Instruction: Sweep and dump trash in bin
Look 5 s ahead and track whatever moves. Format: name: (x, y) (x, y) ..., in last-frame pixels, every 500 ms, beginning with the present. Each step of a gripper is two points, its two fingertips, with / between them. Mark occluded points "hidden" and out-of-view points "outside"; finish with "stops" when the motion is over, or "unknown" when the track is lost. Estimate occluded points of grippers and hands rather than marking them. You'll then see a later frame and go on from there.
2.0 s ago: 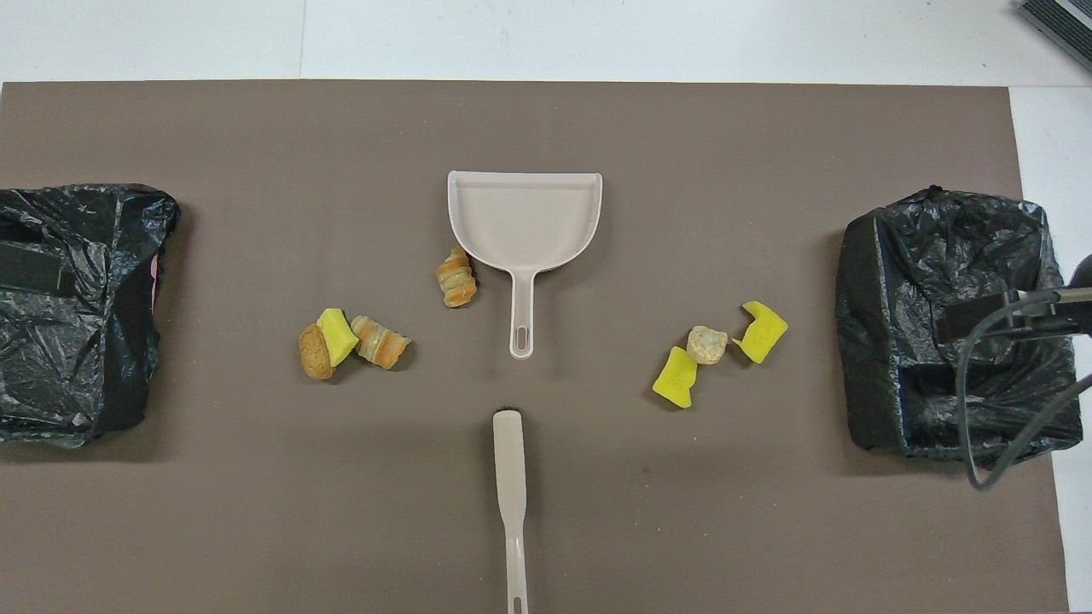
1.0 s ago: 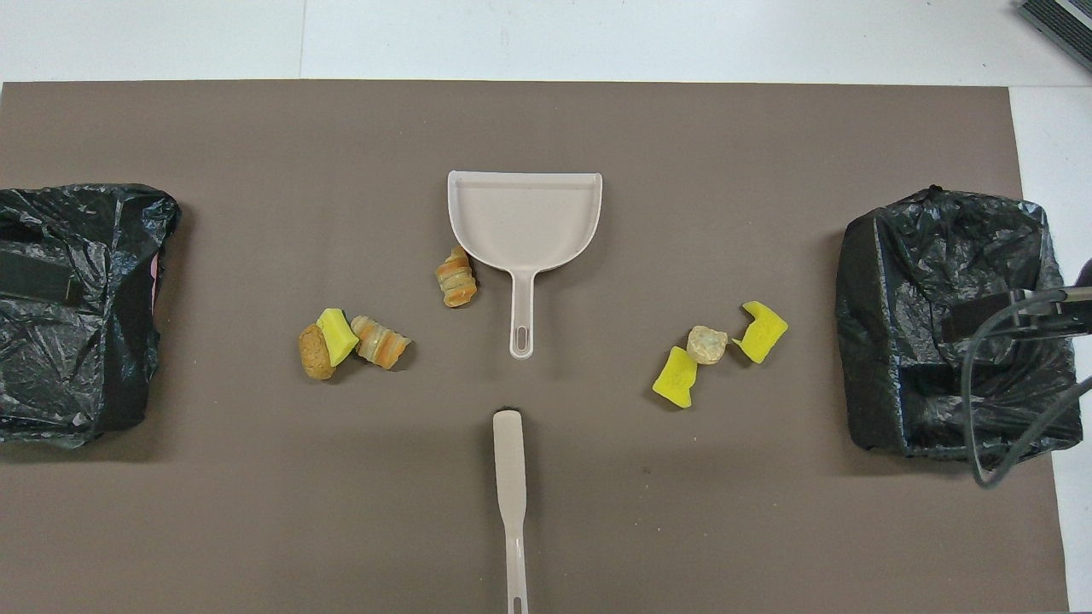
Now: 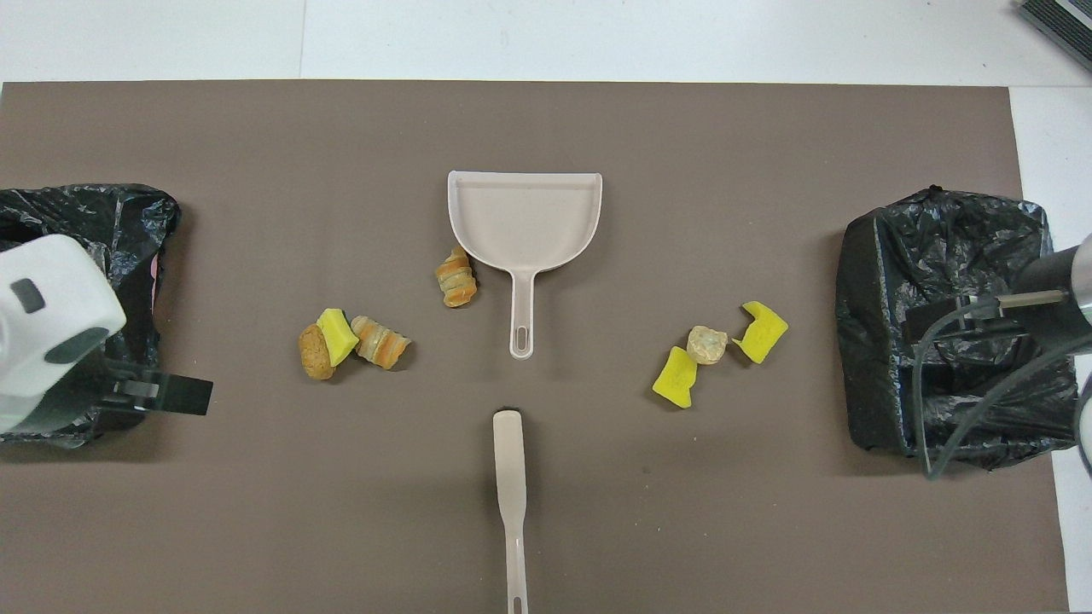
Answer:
beige dustpan: (524, 235) (524, 235) (524, 235) (524, 235) (524, 235) (524, 235) (526, 235) (527, 235) (541, 227) (595, 200) (595, 234)
beige hand brush: (510, 508) (510, 508) (510, 508) (510, 508) (510, 508) (510, 508) (510, 508) (510, 508) (510, 508) (505, 511) (470, 510)
robot's left gripper: (216, 410)/(119, 396) (339, 463)/(251, 449) (415, 491)/(334, 478) (472, 535)/(395, 519) (476, 538)/(400, 523) (535, 537)/(464, 526) (543, 554)/(475, 547) (538, 567)/(472, 562) (530, 569)/(483, 566) (514, 573)/(496, 573) (482, 568)/(462, 568)
robot's right gripper: (988, 323)/(898, 330) (850, 288)/(768, 288) (728, 276)/(655, 271) (631, 290)/(562, 282) (561, 313)/(498, 308) (557, 306)/(507, 305) (550, 306)/(516, 305) (550, 311)/(523, 311) (557, 293)/(535, 294) (650, 275)/(628, 283) (673, 284)/(657, 300)

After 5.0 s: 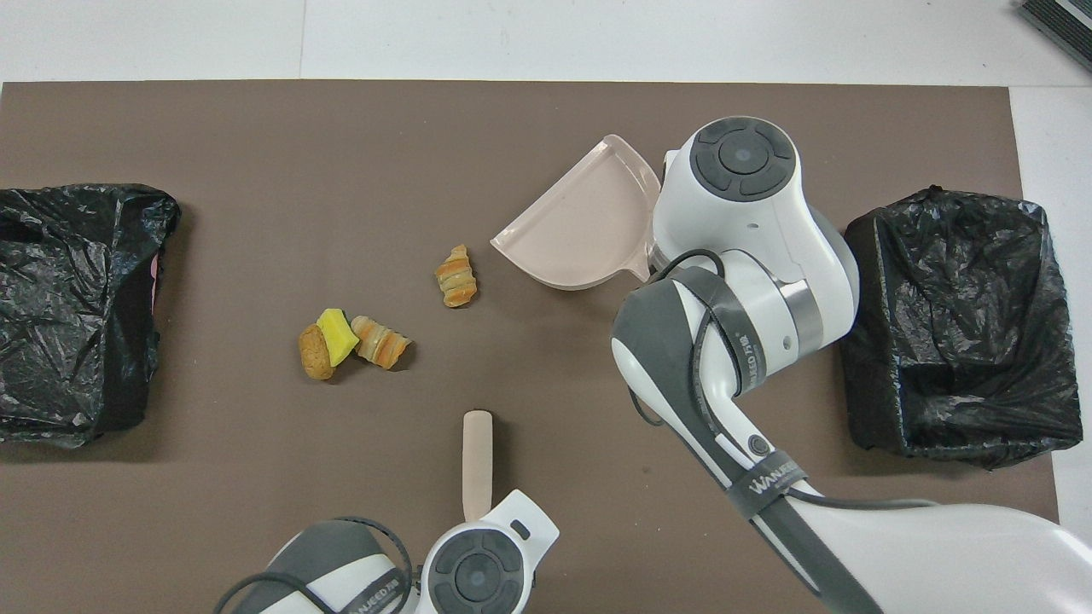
beige dustpan: (595, 229) (588, 284) (607, 316) (585, 322) (582, 322) (580, 322) (571, 322) (551, 324) (541, 324) (541, 324) (561, 321)
beige hand brush: (476, 515) (409, 461) (316, 406) (251, 387) (227, 395) (272, 397) (339, 400) (408, 409) (462, 418) (469, 372) (420, 323)
small striped croissant: (380, 343) (380, 343) (380, 343) (380, 343) (380, 343) (380, 343) (418, 339) (476, 343) (552, 353) (553, 353) (574, 347)
yellow sponge piece: (338, 334) (338, 334) (338, 334) (338, 334) (338, 334) (339, 334) (386, 323) (451, 326) (518, 314) (524, 309) (542, 304)
brown nugget: (314, 351) (314, 351) hidden (314, 351) (314, 351) (318, 351) (373, 350) (444, 358) (502, 370) (503, 368) (518, 364)
robot's left gripper: (486, 574)/(467, 574) (425, 519)/(404, 521) (325, 463)/(304, 464) (257, 440)/(236, 443) (230, 447)/(209, 450) (273, 448)/(253, 450) (341, 449)/(322, 450) (409, 461)/(392, 459) (460, 470)/(443, 468) (470, 424)/(452, 423) (417, 375)/(399, 373)
robot's right gripper: (673, 282)/(655, 297) (681, 308)/(671, 328) (697, 311)/(693, 333) (681, 311)/(680, 333) (679, 310)/(678, 332) (678, 309)/(677, 331) (670, 307)/(669, 330) (648, 313)/(647, 334) (641, 314)/(639, 336) (640, 314)/(639, 335) (660, 313)/(658, 335)

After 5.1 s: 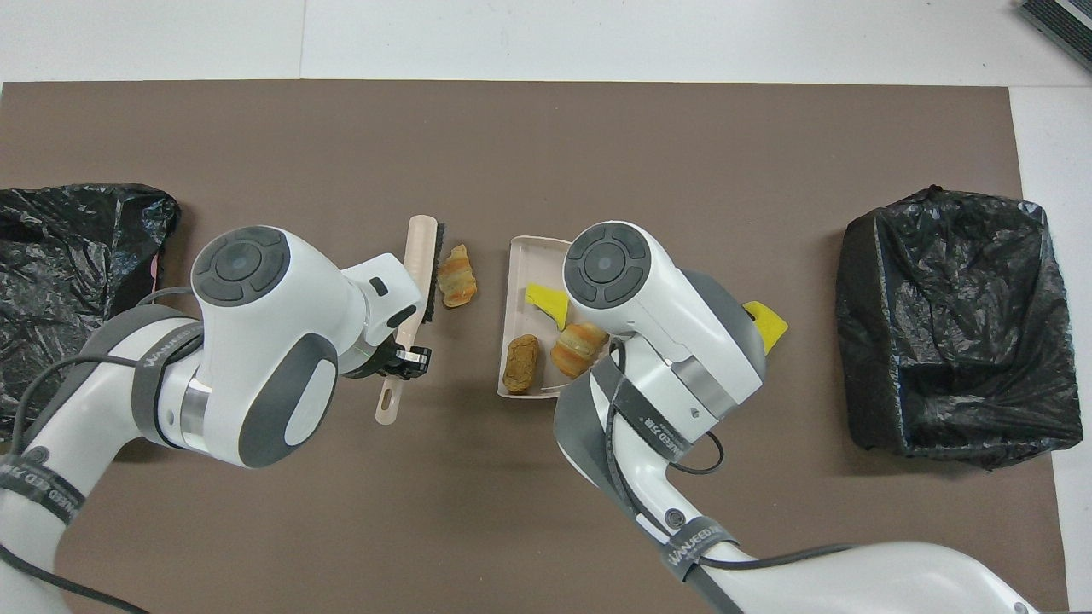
beige dustpan: (565, 321) (578, 336) (576, 337) (566, 334) (555, 329) (545, 324) (559, 304) (589, 286) (657, 281) (773, 282) (920, 288)
beige hand brush: (409, 314) (374, 302) (386, 322) (423, 352) (455, 378) (469, 388) (453, 385) (442, 430) (458, 506) (478, 559) (479, 571)
small striped croissant: (456, 276) (456, 276) (459, 278) (490, 292) (534, 317) (540, 310) (548, 288) (577, 272) (642, 267) (752, 265) (893, 272)
small striped croissant: (578, 346) (587, 360) (586, 361) (580, 356) (574, 356) (563, 353) (572, 337) (604, 323) (676, 319) (794, 318) (934, 325)
yellow sponge piece: (546, 304) (561, 319) (558, 320) (549, 316) (562, 298) (557, 290) (573, 271) (604, 253) (670, 246) (781, 241) (925, 252)
brown nugget: (520, 363) (535, 378) (535, 380) (525, 377) (520, 375) (519, 370) (523, 350) (552, 338) (621, 340) (741, 341) (881, 346)
robot's left gripper: (403, 367)/(385, 364) (356, 354)/(340, 349) (368, 373)/(352, 367) (400, 401)/(385, 393) (439, 429)/(423, 421) (456, 436)/(439, 428) (453, 431)/(434, 429) (457, 484)/(438, 486) (465, 569)/(446, 570) outside outside
robot's right gripper: (665, 313)/(663, 336) (680, 328)/(677, 350) (677, 326)/(675, 349) (664, 322)/(663, 344) (656, 318)/(655, 340) (642, 317)/(640, 338) (655, 300)/(653, 322) (694, 280)/(693, 303) (774, 263)/(776, 287) (897, 252)/(902, 277) (1056, 269)/(1060, 294)

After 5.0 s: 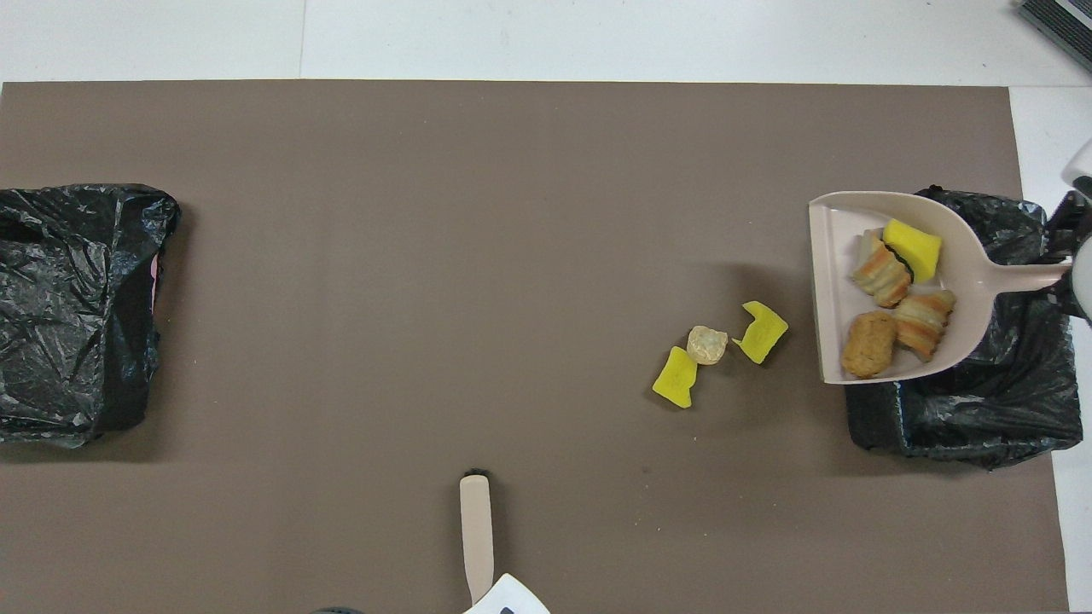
beige dustpan: (908, 287) (982, 296) (1033, 303) (1066, 302) (1067, 300) (996, 296) (883, 277) (784, 252) (709, 250) (625, 246) (556, 249)
small striped croissant: (880, 269) (927, 282) (938, 288) (915, 290) (909, 288) (909, 288) (909, 288) hidden hidden (909, 288) (909, 288)
small striped croissant: (921, 322) (962, 336) (963, 344) (946, 332) (942, 326) (942, 326) (942, 326) hidden hidden (942, 326) (942, 326)
yellow sponge piece: (913, 249) (962, 263) (978, 270) (977, 274) (973, 273) hidden (978, 305) hidden (978, 305) stops
brown nugget: (868, 343) (910, 360) (913, 371) (924, 394) (932, 403) (932, 403) (932, 403) hidden hidden (932, 403) (932, 403)
robot's left gripper: outside outside outside outside (497, 592)/(435, 598) (470, 483)/(404, 489) (409, 385)/(341, 391) (301, 336)/(222, 335) (176, 310)/(77, 299) (133, 308)/(27, 291) (123, 288)/(14, 270)
robot's right gripper: (1040, 266)/(1044, 291) outside outside outside outside outside (1015, 311)/(1006, 336) (886, 330)/(866, 347) (769, 352)/(744, 358) (657, 344)/(632, 346) (545, 339)/(523, 337)

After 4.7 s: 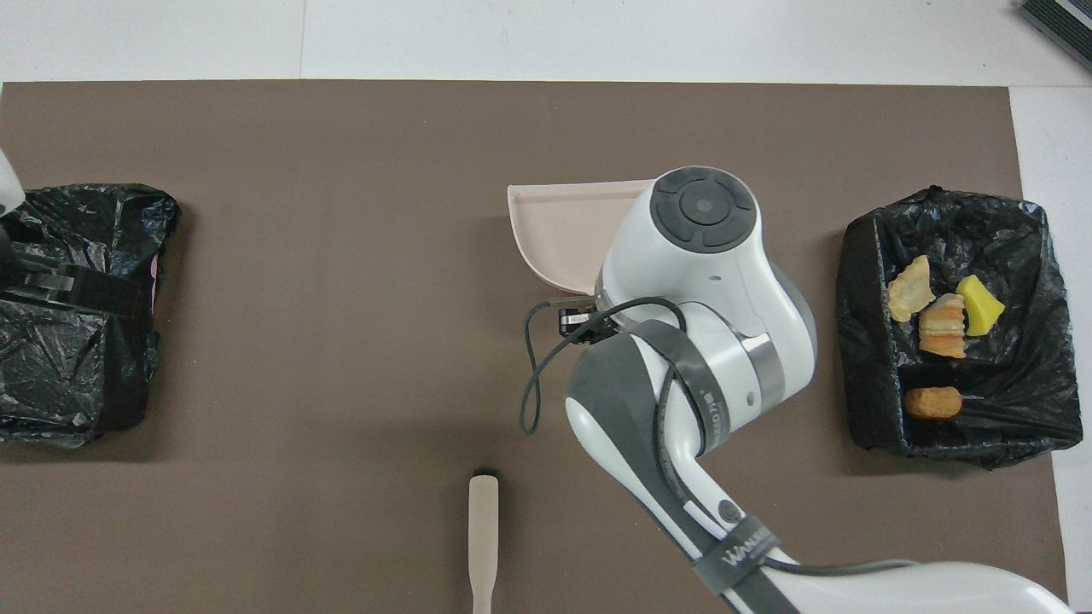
beige dustpan: (592, 246) (539, 251) (506, 254) stops
robot's left gripper: (127, 301)/(20, 285) (124, 281)/(14, 262) (124, 276)/(14, 257) (127, 276)/(18, 257) (133, 277)/(24, 257) (138, 273)/(29, 252) (194, 265)/(93, 240) (313, 285)/(229, 252) (403, 308)/(327, 279) (485, 323)/(416, 304) (515, 328)/(449, 318)
robot's right gripper: (619, 340)/(595, 341) (520, 342)/(498, 340) (512, 334)/(487, 332) (534, 328)/(468, 323) (545, 370)/(474, 369) (527, 469)/(455, 469) (523, 560)/(451, 559) outside/(456, 612) outside outside outside

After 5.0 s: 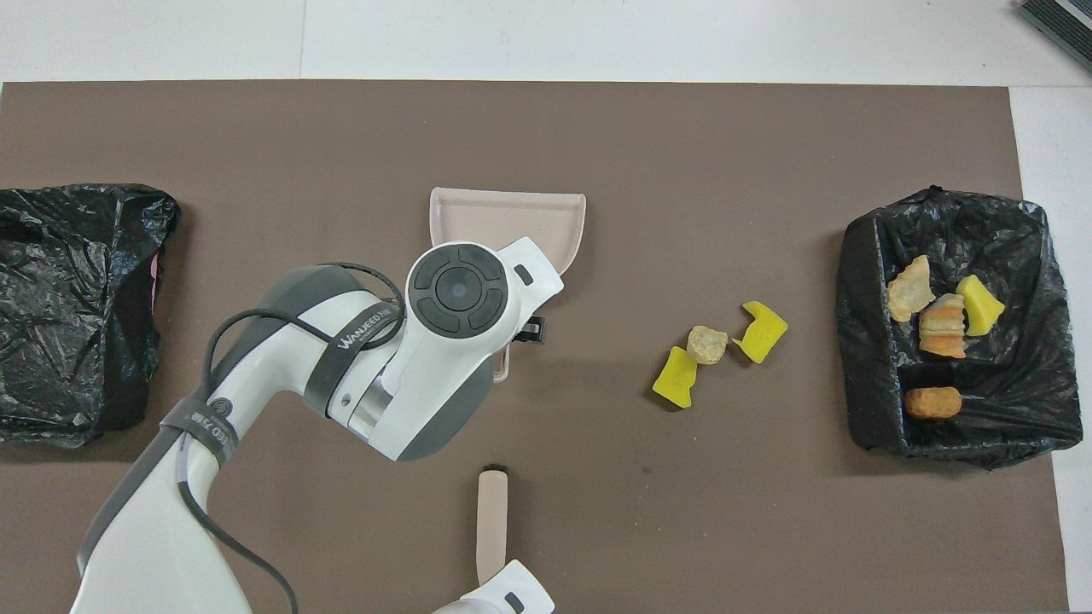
beige dustpan: (505, 254) (505, 254) (505, 254) (510, 259) (510, 281) (507, 309) (513, 344) (529, 381) stops
beige hand brush: (490, 566) (534, 538) (637, 491) (738, 426) (805, 385) (822, 381) (797, 392) (754, 396) (664, 397) (586, 402) (591, 405)
yellow sponge piece: (676, 377) (676, 377) (676, 377) (676, 377) (676, 377) (676, 377) (676, 377) (670, 384) (625, 401) (561, 419) (540, 428)
pale round pastry piece: (706, 345) (706, 345) (706, 345) (706, 345) (706, 345) (706, 345) (706, 345) (693, 349) (618, 359) (538, 377) (514, 385)
yellow sponge piece: (761, 331) (761, 331) (761, 331) (761, 331) (761, 331) (765, 336) (759, 343) (726, 347) (640, 347) (552, 345) (537, 349)
robot's left gripper: (516, 329)/(450, 318) (528, 333)/(465, 325) (512, 332)/(482, 328) (503, 333)/(483, 329) (464, 356)/(446, 343) (433, 359)/(421, 340) (421, 380)/(414, 359) (432, 421)/(427, 399) stops
robot's right gripper: outside (530, 596)/(512, 592) (637, 548)/(617, 542) (760, 477)/(739, 476) (833, 419)/(814, 421) (840, 423)/(822, 425) (820, 428)/(802, 431) (771, 438)/(753, 439) (686, 435)/(669, 437) (588, 449)/(571, 451) (601, 458)/(583, 460)

